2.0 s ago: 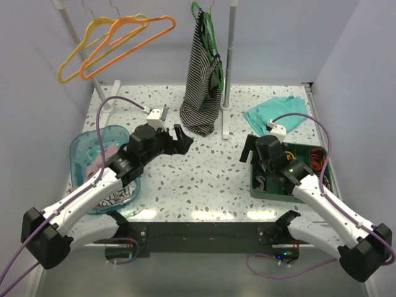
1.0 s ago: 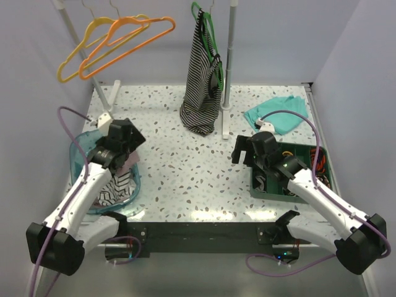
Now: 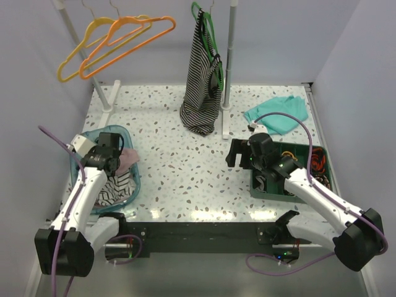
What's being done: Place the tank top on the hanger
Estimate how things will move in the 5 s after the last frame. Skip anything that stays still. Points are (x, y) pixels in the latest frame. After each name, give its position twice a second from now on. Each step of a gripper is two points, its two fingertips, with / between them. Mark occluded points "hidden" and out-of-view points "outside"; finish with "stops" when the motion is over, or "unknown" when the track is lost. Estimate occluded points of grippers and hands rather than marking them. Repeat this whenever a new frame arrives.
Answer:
pink tank top: (111, 162) (111, 156) (109, 107) (158, 132) (192, 162) (190, 163) (189, 163) (191, 163) (196, 162) (199, 160) (201, 164)
black and white striped garment: (113, 187) (113, 181) (116, 159) (108, 169) (104, 172) stops
robot's left gripper: (97, 173)/(109, 156) (101, 142)/(101, 142) (104, 78)/(104, 78) (141, 58)/(141, 58) (179, 147)/(192, 149) (165, 152)/(173, 151) (158, 154)/(165, 153) (165, 155)/(175, 154) (177, 154)/(187, 156) (181, 155)/(192, 159) (189, 159)/(197, 161)
robot's right gripper: (227, 159)/(247, 159) (227, 158)/(247, 158) (225, 146)/(246, 146) (227, 140)/(248, 140) (229, 151)/(249, 150) (203, 180)/(216, 175) (193, 185)/(201, 181) (209, 161)/(210, 161) (227, 143)/(227, 143) (227, 131)/(227, 131) (232, 164)/(233, 164)

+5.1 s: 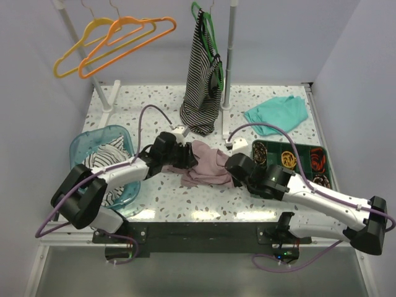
pink tank top: (202, 165) (201, 166) (197, 173) (197, 176) (198, 176) (194, 163) (183, 127) (182, 135) (188, 167) stops
robot's left gripper: (190, 161)/(197, 162) (188, 170)/(188, 170) (174, 162)/(186, 163) (196, 162)/(203, 166) (194, 161)/(196, 162) (185, 144)/(185, 144) (130, 64)/(130, 64) (151, 106)/(151, 106) (167, 155)/(169, 155) (129, 82)/(146, 79) (75, 47)/(95, 44)
robot's right gripper: (234, 172)/(234, 172) (230, 192)/(231, 192) (223, 201)/(233, 197) (226, 196)/(240, 193) (230, 199)/(237, 199) (231, 177)/(231, 177) (235, 78)/(236, 78) (223, 111)/(224, 111) (220, 163)/(224, 161) (210, 170)/(228, 162) (208, 175)/(225, 164)

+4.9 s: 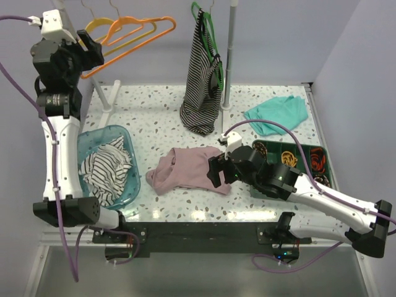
orange hanger: (126, 41) (126, 41) (126, 40) (128, 40) (127, 42) (128, 40) (123, 33) (130, 44) (150, 88) (161, 121) (165, 134)
yellow hanger: (102, 42) (102, 42) (102, 42) (102, 41) (101, 39) (105, 37) (111, 34) (107, 40) (104, 44) (104, 47) (107, 47)
robot's left gripper: (78, 47)/(99, 44) (83, 43)/(100, 45) (93, 49)/(106, 51) (97, 51)/(108, 53) (106, 53)/(114, 54) (118, 55)/(121, 56) (112, 50)/(113, 50) (117, 60)/(118, 60) (132, 100)/(133, 100) (152, 142)/(152, 142) (150, 146)/(150, 147)
robot's right gripper: (208, 174)/(225, 164) (207, 176)/(224, 165) (207, 177)/(224, 166) (207, 177)/(225, 166) (209, 179)/(226, 169) (210, 179)/(227, 169) (210, 179)/(227, 169) (210, 179)/(227, 168) (217, 180)/(234, 172) (224, 195)/(232, 191) (223, 193)/(228, 191)

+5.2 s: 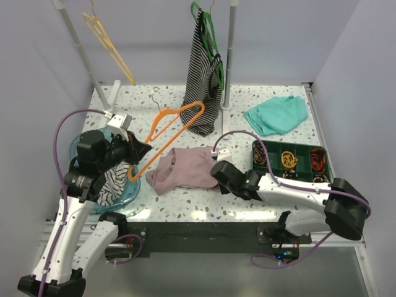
pink tank top: (188, 170) (188, 168) (189, 166) (189, 165) (189, 165) (189, 164) (190, 164) (190, 164) (191, 164) stops
orange hanger: (165, 134) (170, 145) (177, 157) (183, 164) (181, 161) (181, 160) (181, 159) (182, 160) (184, 161) (187, 162) (192, 161)
robot's left gripper: (150, 146)/(150, 146) (150, 156)/(150, 156) (160, 166)/(160, 166) (165, 168)/(165, 168) (164, 164)/(164, 164) (164, 163)/(164, 163) (164, 162)/(164, 162) (164, 163)/(164, 163) (166, 166)/(166, 167) (169, 168)/(169, 168) (174, 169)/(175, 169)
robot's right gripper: (222, 183)/(222, 183) (221, 157)/(222, 157) (226, 149)/(227, 149) (227, 148)/(227, 148) (230, 150)/(230, 150) (231, 147)/(231, 147) (233, 146)/(233, 146) (232, 146)/(232, 146) (227, 144)/(227, 144) (226, 139)/(226, 139) (223, 138)/(224, 138)

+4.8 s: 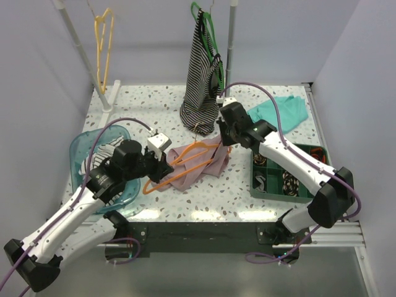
orange hanger: (190, 162) (195, 160) (202, 161) (205, 163) (206, 164) (206, 164) (206, 164) (209, 167) stops
robot's left gripper: (173, 168)/(173, 168) (177, 165)/(178, 166) (185, 166)/(185, 167) (187, 171)/(187, 172) (188, 171)/(188, 171) (188, 171)/(188, 171) (188, 172)/(189, 172) (179, 159)/(188, 163) (186, 174)/(190, 177) (191, 180)/(196, 183) (197, 184)/(197, 184)
robot's right gripper: (224, 138)/(225, 138) (224, 137)/(224, 137) (226, 134)/(227, 134) (219, 140)/(234, 135) (197, 146)/(210, 137) (198, 142)/(204, 139) (202, 140)/(202, 140) (204, 143)/(205, 143) (206, 145)/(206, 145) stops

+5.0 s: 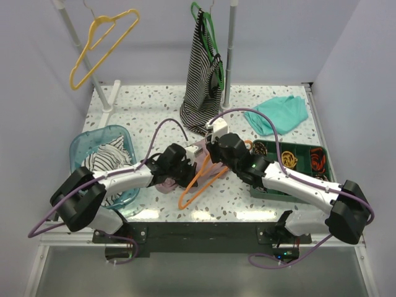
pink tank top: (193, 166) (197, 163) (200, 160) (202, 160) (203, 160) (203, 159) (202, 157) (201, 152) (197, 148) (193, 146) (193, 149)
orange hanger: (212, 169) (219, 161) (221, 153) (224, 147) (227, 143) (227, 143) (226, 140) (223, 130) (208, 122) (199, 118) (198, 116)
robot's left gripper: (197, 184)/(197, 184) (188, 170)/(188, 170) (181, 169)/(181, 169) (179, 172)/(179, 172) (177, 173)/(177, 173) (178, 162)/(178, 162) (185, 144)/(185, 144) (181, 143)/(181, 143) (179, 125)/(179, 125) (167, 112)/(170, 111) (145, 95)/(160, 100)
robot's right gripper: (208, 146)/(208, 145) (219, 136)/(219, 136) (222, 128)/(222, 128) (228, 120)/(229, 120) (232, 117)/(232, 117) (232, 117)/(232, 117) (228, 113)/(229, 113) (231, 99)/(232, 99) (213, 91)/(213, 91) (202, 86)/(203, 86) (201, 86)/(202, 86)

